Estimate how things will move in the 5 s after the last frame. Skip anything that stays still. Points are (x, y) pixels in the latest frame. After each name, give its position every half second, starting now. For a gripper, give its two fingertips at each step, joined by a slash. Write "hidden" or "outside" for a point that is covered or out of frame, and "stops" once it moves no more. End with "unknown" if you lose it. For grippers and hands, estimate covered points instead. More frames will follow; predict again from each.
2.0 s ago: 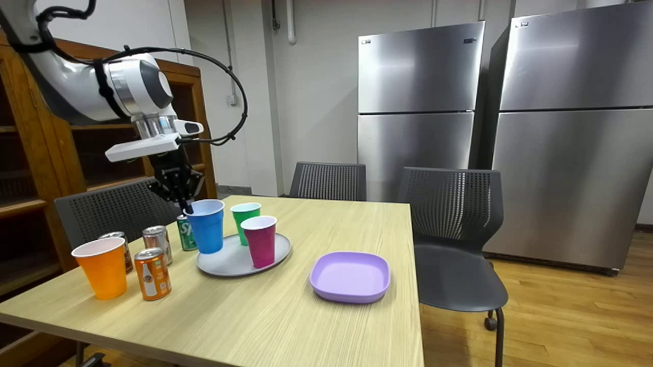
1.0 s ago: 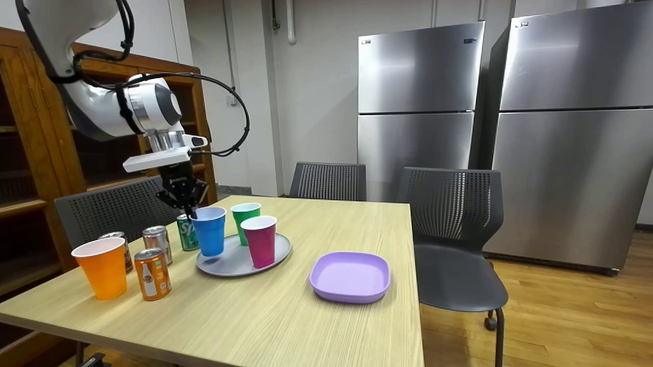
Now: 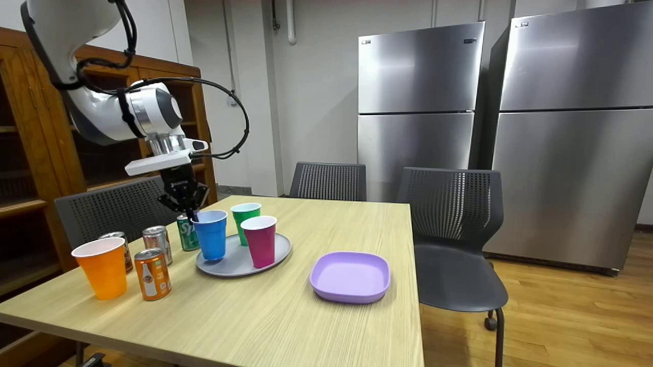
blue plastic cup: (210, 234) (218, 236) stops
gripper: (196, 223)/(194, 223) (208, 228)/(206, 228) (209, 227)/(207, 228) (218, 222)/(198, 227) (222, 208)/(190, 216) (219, 195)/(186, 204) (207, 181)/(171, 191) (175, 179)/(134, 188) (163, 185)/(118, 194) (157, 184)/(112, 193) (149, 195)/(105, 202)

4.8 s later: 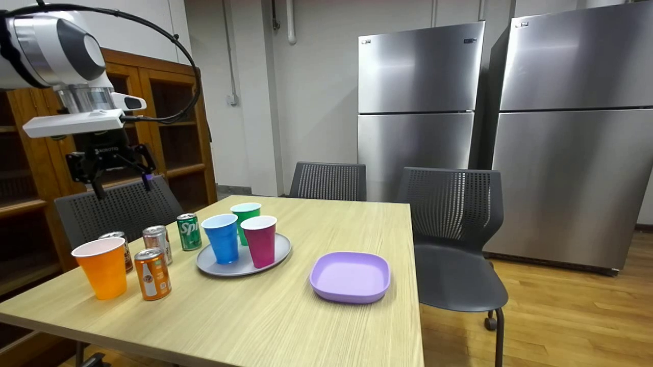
orange plastic cup: (104, 267) (104, 267) (104, 267) (104, 267) (104, 267) (104, 267) (105, 266) (110, 253) (118, 227) (133, 200) (161, 183)
gripper: (150, 189)/(106, 198) (150, 204)/(107, 210) (145, 218)/(103, 225) (143, 227)/(100, 235) (147, 236)/(104, 244) (142, 245)/(110, 250) (128, 249)/(122, 251) (126, 239)/(124, 239) (131, 209)/(129, 210) (140, 181)/(138, 181) (170, 164)/(168, 164)

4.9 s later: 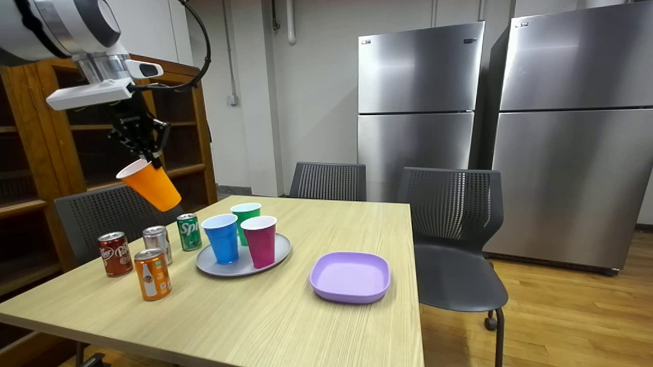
orange plastic cup: (151, 185) (187, 178) (220, 172) (239, 170) (251, 171) (259, 183) (261, 189) (262, 198) (264, 206) (266, 214) (267, 218)
gripper: (159, 167)/(157, 167) (202, 161)/(200, 161) (232, 159)/(230, 160) (253, 157)/(251, 157) (263, 162)/(261, 161) (273, 174)/(271, 173) (274, 180)/(273, 180) (275, 189)/(274, 188) (278, 197)/(277, 197) (279, 206)/(277, 206) (281, 210)/(279, 210)

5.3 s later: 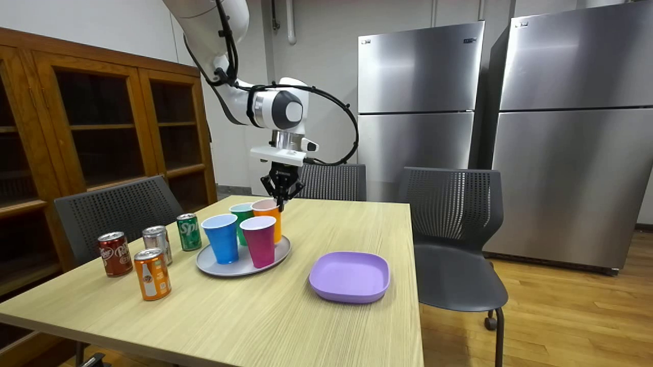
gripper: (281, 212)/(280, 212) (282, 215)/(280, 215) (283, 217)/(282, 217) (288, 218)/(277, 216) (297, 215)/(271, 210) (300, 198)/(272, 194) (292, 176)/(262, 174) (261, 160)/(228, 161) (218, 158)/(182, 161) (203, 164)/(166, 167) (200, 164)/(163, 168)

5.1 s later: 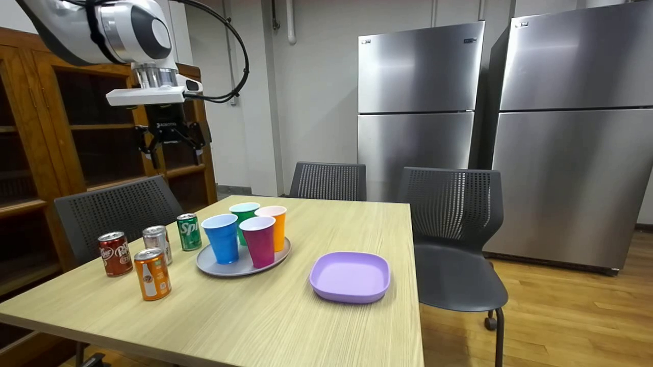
gripper: (198, 165)/(161, 168) (177, 169)/(138, 173) (164, 178)/(126, 183) (158, 189)/(119, 194) (159, 202)/(120, 208) (166, 212)/(128, 217) (170, 221)/(133, 227) (171, 228)/(134, 234) (171, 232)/(134, 237) (167, 237)/(140, 241) (157, 238)/(151, 239)

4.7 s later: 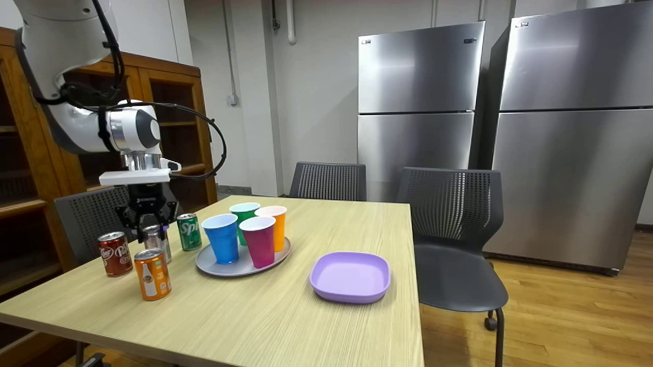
gripper: (164, 238)/(143, 242) (154, 236)/(154, 236) (159, 234)/(144, 236) (168, 228)/(131, 233) (170, 224)/(132, 229) (172, 223)/(135, 228) (172, 225)/(136, 229) (171, 226)/(134, 230) (171, 226)/(135, 231) (172, 228)/(135, 232) (167, 233)/(142, 236)

